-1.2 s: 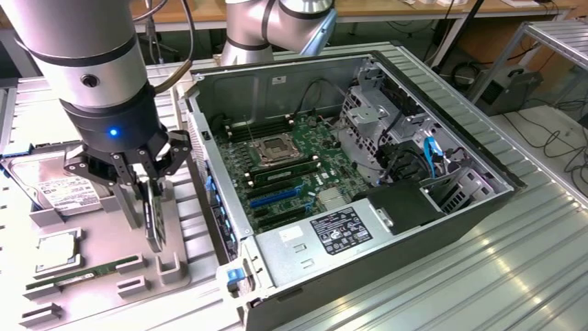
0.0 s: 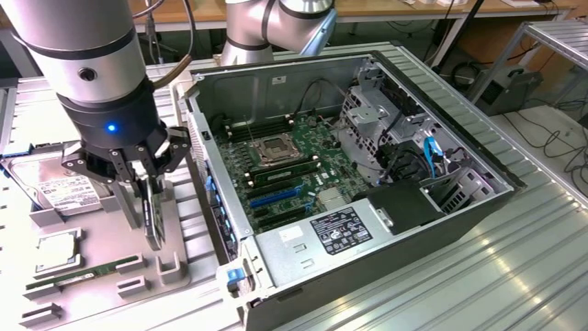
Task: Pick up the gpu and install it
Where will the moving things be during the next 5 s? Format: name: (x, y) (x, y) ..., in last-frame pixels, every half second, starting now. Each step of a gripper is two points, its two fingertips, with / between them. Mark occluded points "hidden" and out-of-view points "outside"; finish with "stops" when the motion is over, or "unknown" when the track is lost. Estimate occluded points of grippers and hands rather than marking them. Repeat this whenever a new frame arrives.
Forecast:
graphics card: (151, 209) (150, 208) (149, 207) (149, 206) (149, 204) (149, 203) (148, 202) (147, 200) stops
gripper: (156, 189)/(142, 192) (155, 188)/(142, 191) (155, 187)/(142, 189) (155, 186)/(141, 188) (154, 184)/(141, 187) (154, 183)/(140, 186) (153, 182)/(140, 184) (153, 180)/(139, 183) stops

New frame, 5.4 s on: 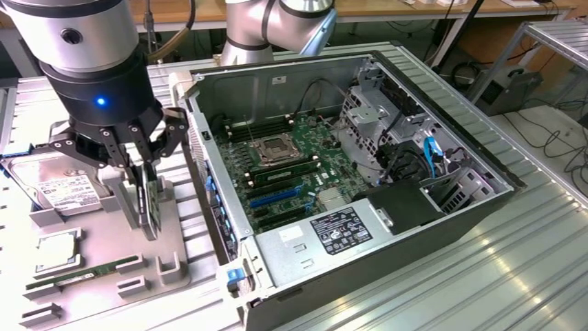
graphics card: (145, 196) (145, 194) (144, 193) (144, 191) (143, 190) (143, 188) (142, 186) (142, 185) (141, 183) stops
gripper: (151, 176)/(137, 178) (151, 174)/(137, 177) (150, 173)/(136, 175) (150, 171)/(135, 174) (149, 170)/(135, 172) (149, 168)/(135, 171) (149, 167)/(134, 170) (148, 166)/(133, 168) (147, 163)/(132, 166) stops

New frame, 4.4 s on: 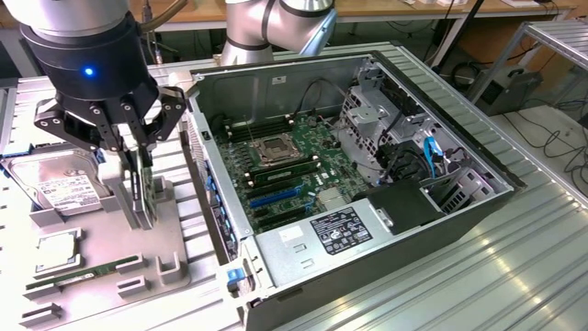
graphics card: (141, 181) (140, 179) (139, 177) (139, 176) (138, 174) (138, 172) (137, 170) (136, 168) (136, 167) stops
gripper: (147, 162)/(132, 164) (146, 160)/(131, 163) (146, 158)/(130, 161) (145, 156)/(130, 159) (144, 154)/(129, 157) (144, 152)/(128, 155) (143, 150)/(127, 153) (142, 148)/(127, 151) (142, 147)/(126, 149) stops

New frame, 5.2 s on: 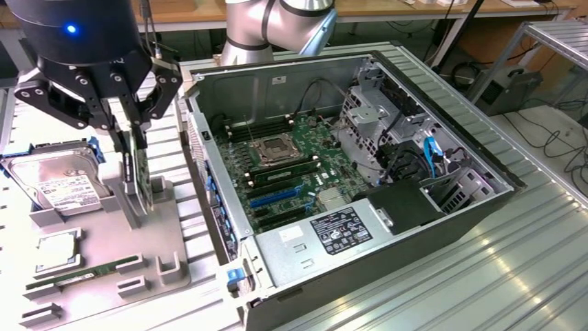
graphics card: (135, 163) (134, 162) (134, 160) (134, 158) (133, 156) (133, 155) (132, 153) (132, 151) (131, 149) stops
gripper: (141, 143)/(125, 146) (141, 142)/(124, 145) (140, 141)/(124, 144) (140, 140)/(123, 142) (139, 137)/(122, 139) (138, 135)/(121, 138) (138, 133)/(121, 136) (137, 132)/(120, 134) (137, 130)/(120, 133) (136, 128)/(119, 130) (135, 126)/(118, 128)

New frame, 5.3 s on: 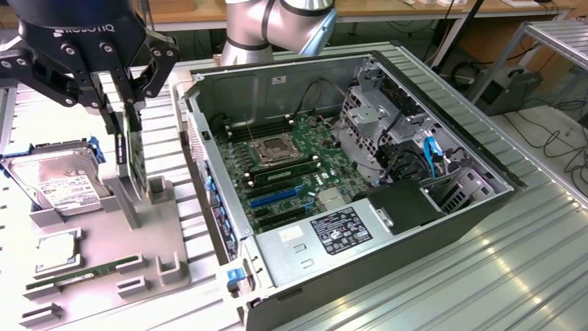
graphics card: (130, 144) (130, 144) (134, 143) (138, 143) (173, 136) (228, 128) (232, 127) (236, 127) (242, 126) (247, 126) (252, 124)
gripper: (135, 126)/(118, 128) (136, 125)/(118, 128) (140, 125)/(123, 127) (145, 124)/(128, 126) (179, 118)/(163, 120) (227, 110)/(213, 112) (233, 109)/(219, 111) (236, 108)/(222, 110) (241, 108)/(228, 110) (246, 107)/(233, 109) (250, 107)/(237, 109)

